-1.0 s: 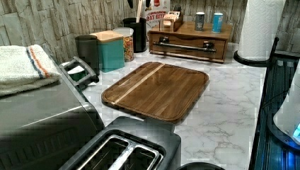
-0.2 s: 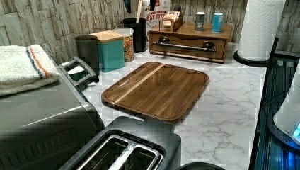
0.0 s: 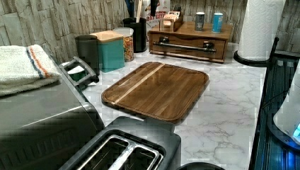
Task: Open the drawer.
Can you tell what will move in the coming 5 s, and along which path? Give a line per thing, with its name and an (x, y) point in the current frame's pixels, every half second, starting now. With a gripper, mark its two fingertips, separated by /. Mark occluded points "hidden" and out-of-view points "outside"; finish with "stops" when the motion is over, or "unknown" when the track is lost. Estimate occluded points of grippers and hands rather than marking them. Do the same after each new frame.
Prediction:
black robot gripper: (132, 17)/(153, 16) (152, 28)/(166, 23) (156, 28)/(166, 20) (171, 28)/(178, 20) (187, 34)/(191, 26) (178, 37)/(182, 28) (176, 40)/(180, 31) (178, 42)/(181, 33) (179, 45)/(183, 35) (180, 43)/(184, 35) (181, 41)/(185, 34)

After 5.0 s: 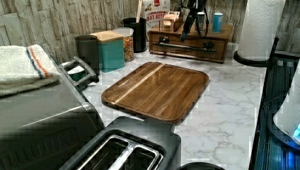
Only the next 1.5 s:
black robot gripper: (181, 41)/(185, 34) (181, 45)/(186, 39) (180, 49)/(188, 43) (179, 53)/(190, 47)

